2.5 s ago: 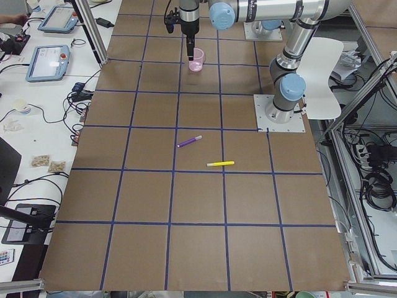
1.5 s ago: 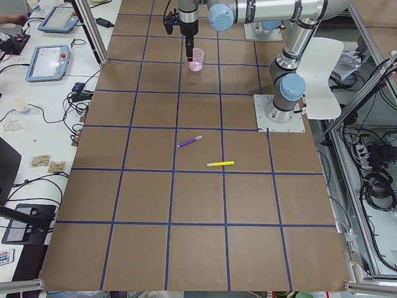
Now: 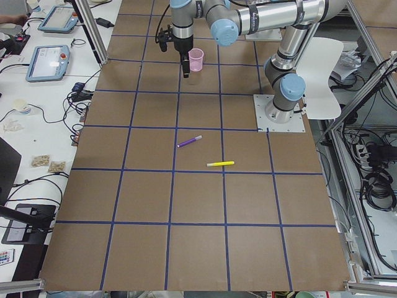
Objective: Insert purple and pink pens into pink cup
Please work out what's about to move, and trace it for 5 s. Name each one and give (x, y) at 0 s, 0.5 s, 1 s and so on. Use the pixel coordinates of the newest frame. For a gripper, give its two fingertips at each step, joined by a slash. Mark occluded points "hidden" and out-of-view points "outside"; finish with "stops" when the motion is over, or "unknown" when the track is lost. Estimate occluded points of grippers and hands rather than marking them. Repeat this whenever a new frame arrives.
robot's left gripper: (186, 78)/(184, 65) (187, 98)/(181, 84) (190, 121)/(181, 107) (186, 137)/(177, 124) (186, 145)/(179, 132) (184, 149)/(177, 137) (184, 150)/(178, 139) (184, 149)/(180, 142) (184, 145)/(183, 143) (180, 141)/(178, 139) (178, 139)/(177, 137)
robot's right gripper: outside outside (192, 3)/(182, 3) (193, 6)/(183, 6) (193, 6)/(184, 7) (193, 7)/(185, 8) (193, 7)/(186, 8) (192, 8)/(188, 8) (192, 7)/(190, 8) (192, 1)/(190, 1) outside

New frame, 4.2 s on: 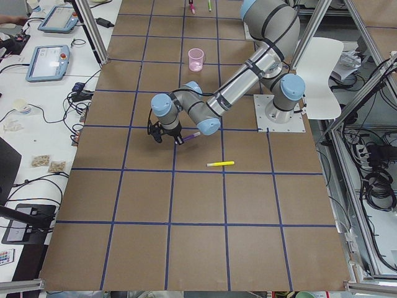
purple pen: (187, 138) (187, 137) (186, 136) (185, 135) (185, 135) (185, 135) (185, 134) (183, 133) (179, 121) (167, 87) (165, 64)
pink pen: (192, 8) (190, 7) (188, 5) (187, 8) (190, 22) (193, 37) (195, 47) (197, 55) (197, 60) stops
robot's left gripper: (181, 143)/(180, 141) (178, 139)/(177, 137) (178, 139)/(177, 137) (179, 140)/(177, 137) (178, 140)/(177, 137) (178, 140)/(177, 138) (178, 140)/(177, 138) (178, 140)/(177, 138) (168, 129)/(167, 126) (153, 92)/(152, 89) (157, 61)/(156, 59)
robot's right gripper: (192, 6)/(190, 6) outside outside (191, 1)/(189, 1) (196, 19)/(194, 19) (199, 34)/(197, 33) (199, 40)/(197, 39) (198, 45)/(195, 44) (197, 37)/(186, 32) (190, 11)/(178, 4) outside

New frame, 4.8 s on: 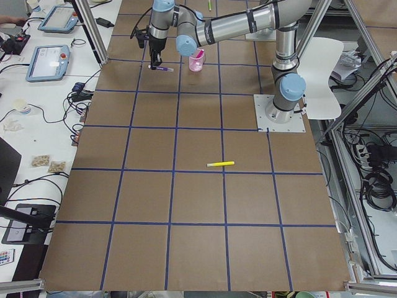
purple pen: (161, 68) (170, 59) (179, 50) (184, 50) (188, 52) (191, 54) (193, 57) (195, 60) stops
robot's left gripper: (154, 72)/(153, 70) (164, 54)/(163, 52) (175, 51)/(173, 49) (179, 53)/(178, 51) (185, 56)/(183, 54) (186, 56)/(184, 55) (187, 58)/(183, 54) (189, 58)/(182, 52) (187, 56)/(178, 46) (177, 59)/(173, 48) (182, 62)/(180, 49)

